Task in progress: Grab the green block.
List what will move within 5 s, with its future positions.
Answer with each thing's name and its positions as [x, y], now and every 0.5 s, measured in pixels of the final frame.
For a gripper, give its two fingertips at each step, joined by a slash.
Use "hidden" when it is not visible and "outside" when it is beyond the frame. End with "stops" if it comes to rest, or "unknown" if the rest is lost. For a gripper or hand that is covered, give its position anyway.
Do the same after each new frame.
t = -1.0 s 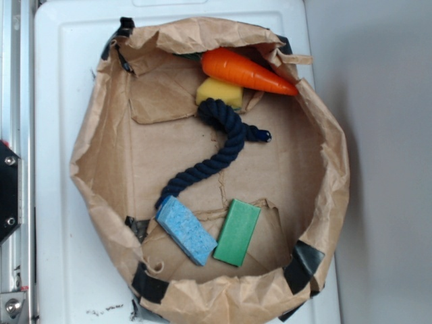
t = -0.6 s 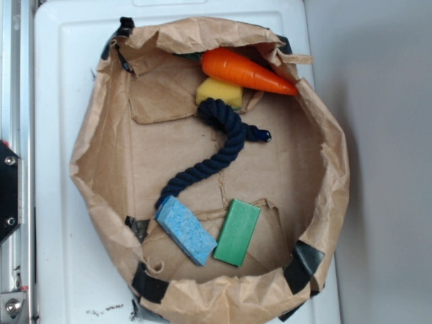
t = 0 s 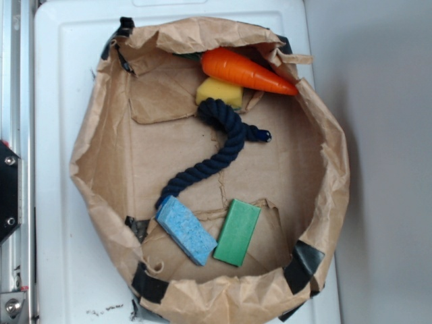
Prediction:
robot gripper: outside [56, 222]/[76, 298] [186, 233]/[219, 300] [194, 227]/[231, 292] [196, 172]/[246, 219] [200, 178]/[249, 222] [204, 183]/[252, 225] [186, 204]/[233, 241] [173, 211]/[217, 246] [191, 216]/[237, 253] [209, 219]/[257, 253]

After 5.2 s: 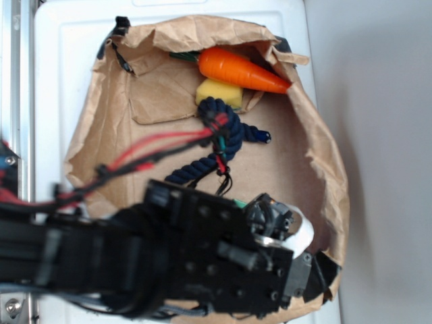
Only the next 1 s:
robot gripper: [216, 219]/[265, 253] [219, 223]/[259, 247] [227, 212]/[260, 232]

